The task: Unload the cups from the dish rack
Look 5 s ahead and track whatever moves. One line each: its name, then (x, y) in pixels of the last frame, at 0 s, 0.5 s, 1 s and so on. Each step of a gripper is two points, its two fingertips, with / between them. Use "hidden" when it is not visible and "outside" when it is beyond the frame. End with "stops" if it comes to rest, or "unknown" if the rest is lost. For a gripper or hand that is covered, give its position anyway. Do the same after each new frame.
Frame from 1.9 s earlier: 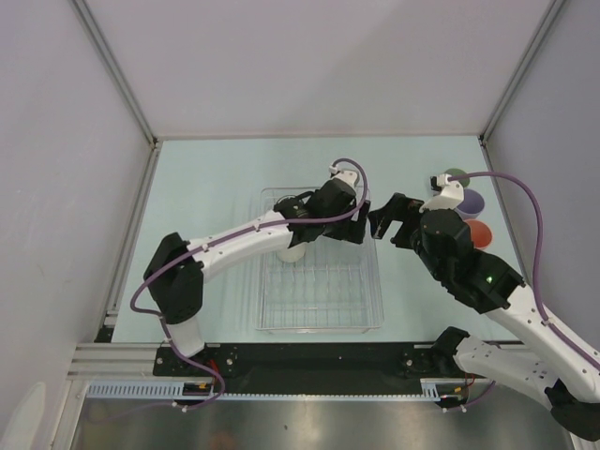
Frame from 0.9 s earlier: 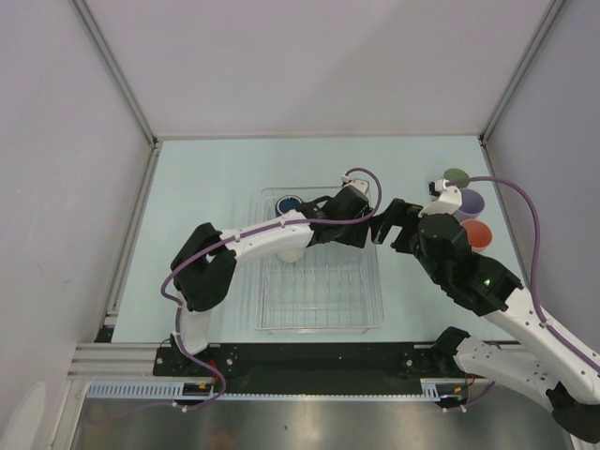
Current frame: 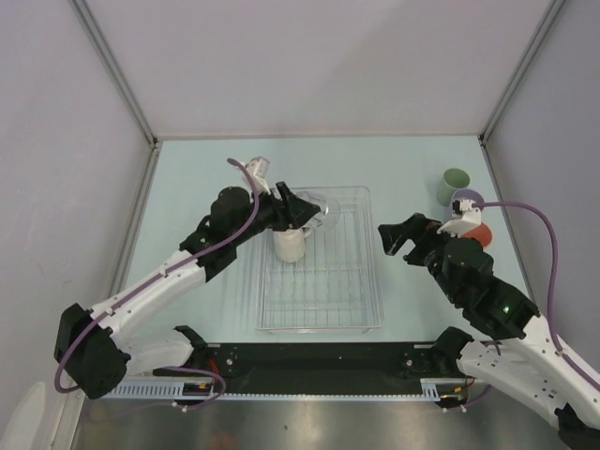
clear plastic cup: (318, 210) (325, 226) (320, 227) (321, 228) (322, 227) (351, 228) (390, 220) (405, 176) (412, 167) (414, 188) (418, 193)
robot's left gripper: (302, 207)/(318, 206) (313, 220)/(315, 219) (317, 221)/(315, 220) (319, 224)/(318, 223) (326, 226)/(322, 225) (341, 229)/(337, 228) (330, 216)/(332, 211) (300, 212)/(317, 206) (275, 228)/(296, 222) (270, 239)/(292, 234) (271, 244)/(293, 238)
robot's right gripper: (380, 226)/(410, 232) (356, 229)/(375, 229) (338, 228)/(354, 227) (328, 226)/(337, 225) (329, 225)/(330, 225) (348, 229)/(348, 229) (383, 220)/(384, 220) (400, 155)/(402, 155) (404, 159)/(405, 159) (408, 180)/(409, 180) (410, 187)/(411, 188)

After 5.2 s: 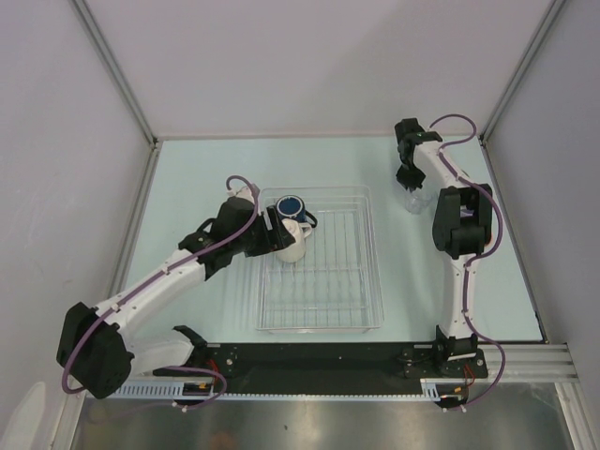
robot's left gripper: (271, 245)/(294, 240) (272, 246)/(294, 241) (262, 234)/(287, 229) (254, 224)/(280, 221) (267, 230)/(296, 230) (278, 232)/(307, 233) (280, 234)/(308, 236) (279, 234)/(308, 237) (271, 235)/(301, 239) stops
robot's right gripper: (412, 190)/(412, 191) (408, 187)/(413, 190) (392, 134)/(421, 150) (343, 204)/(379, 207) (347, 211)/(382, 215) (344, 215)/(378, 219) (346, 220)/(380, 223) (346, 222)/(380, 226) stops

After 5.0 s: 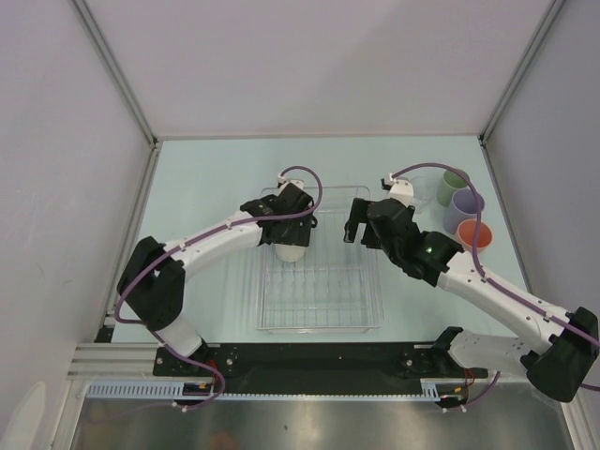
white mug: (291, 242) (300, 231) (307, 220) (312, 209) (319, 205) (320, 208) (317, 208) (320, 211) (335, 222) (355, 233) (372, 225)
robot's left gripper: (275, 236)/(302, 239) (272, 222)/(300, 225) (289, 219)/(313, 225) (297, 210)/(309, 208) (310, 205)/(312, 205) (311, 210)/(312, 210) (308, 210)/(310, 209) (311, 214)/(313, 213) (315, 218)/(318, 216) (310, 211)/(317, 208) (306, 214)/(315, 211)
robot's right gripper: (347, 225)/(381, 229) (348, 223)/(382, 227) (365, 207)/(398, 214) (364, 218)/(388, 221) (347, 223)/(361, 221) (326, 221)/(336, 219) (318, 216)/(322, 215) (322, 220)/(326, 219) (338, 228)/(341, 227) (367, 220)/(367, 220) (368, 219)/(368, 219)

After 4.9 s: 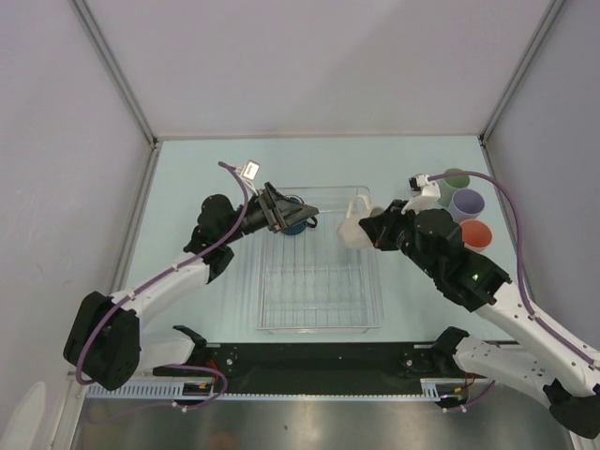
white mug: (360, 227) (402, 222) (421, 226) (421, 234) (422, 234) (423, 232) (424, 232) stops
robot's left gripper: (309, 212)/(317, 209) (295, 220)/(309, 216) (287, 229)/(304, 223) (285, 235)/(302, 228) (285, 236)/(302, 230) (284, 239)/(302, 232) (285, 239)/(303, 232) (276, 229)/(300, 223) (264, 217)/(294, 212) (271, 210)/(301, 207) (277, 210)/(307, 208)
robot's right gripper: (364, 220)/(364, 220) (396, 205)/(396, 205) (423, 209)/(423, 209) (416, 216)/(416, 216) (416, 221)/(417, 221) (419, 217)/(419, 217) (414, 217)/(421, 220) (398, 197)/(422, 207) (368, 204)/(395, 210) (361, 213)/(386, 217) (360, 214)/(385, 217)

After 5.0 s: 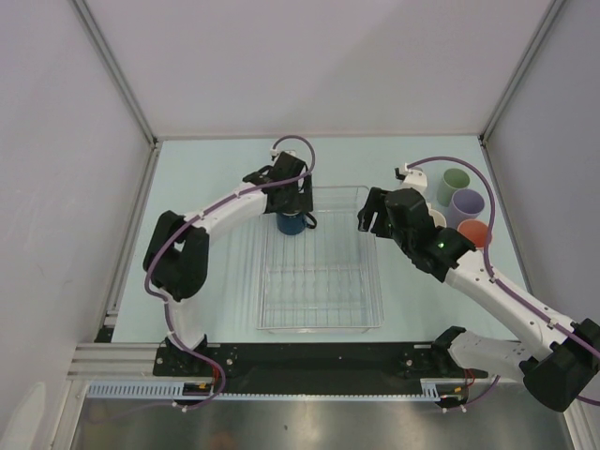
dark blue mug: (292, 215) (291, 217) (288, 219) (294, 200) (307, 228) (310, 218) (312, 229) (313, 230) (312, 230) (316, 233) (321, 234)
robot's left gripper: (277, 210)/(307, 208) (277, 213)/(305, 212) (275, 214)/(303, 213) (277, 193)/(307, 192) (296, 222)/(318, 221) (313, 208)/(317, 208) (319, 219)/(318, 220) (320, 222)/(319, 221) (318, 218)/(318, 223) (322, 222)/(321, 227) (323, 221)/(324, 230)
robot's right gripper: (360, 214)/(385, 217) (359, 215)/(383, 219) (358, 215)/(382, 218) (360, 213)/(384, 217) (363, 205)/(385, 209) (347, 216)/(360, 218) (332, 212)/(338, 212) (328, 212)/(334, 212) (329, 219)/(337, 218) (312, 215)/(318, 214) (312, 219)/(313, 219)

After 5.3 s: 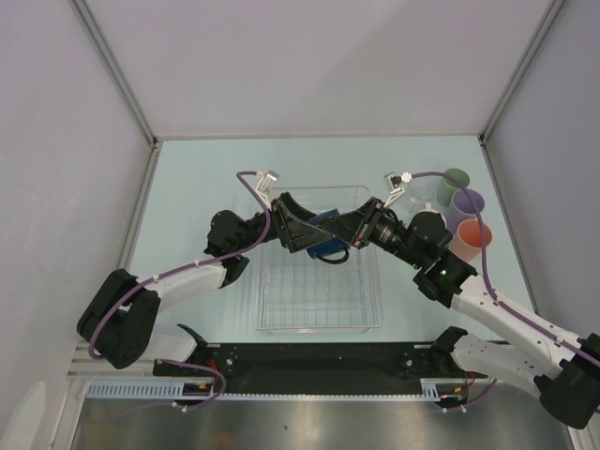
dark blue mug: (324, 234) (332, 239) (334, 240) (337, 241) (342, 240) (356, 240) (391, 245) (416, 262) (423, 269) (423, 267) (423, 263)
robot's left gripper: (330, 222)/(331, 231) (336, 227)/(338, 235) (334, 230)/(339, 235) (333, 233)/(338, 235) (300, 216)/(314, 206) (288, 215)/(305, 204) (277, 227)/(296, 215) (271, 237)/(291, 225) stops
robot's right gripper: (321, 221)/(322, 221) (330, 224)/(332, 224) (334, 225)/(336, 225) (334, 225)/(336, 226) (339, 229)/(341, 229) (343, 232)/(345, 232) (387, 229)/(390, 229) (408, 254)/(411, 255) (414, 255)/(416, 256) (414, 254)/(417, 255) (415, 248)/(417, 249)

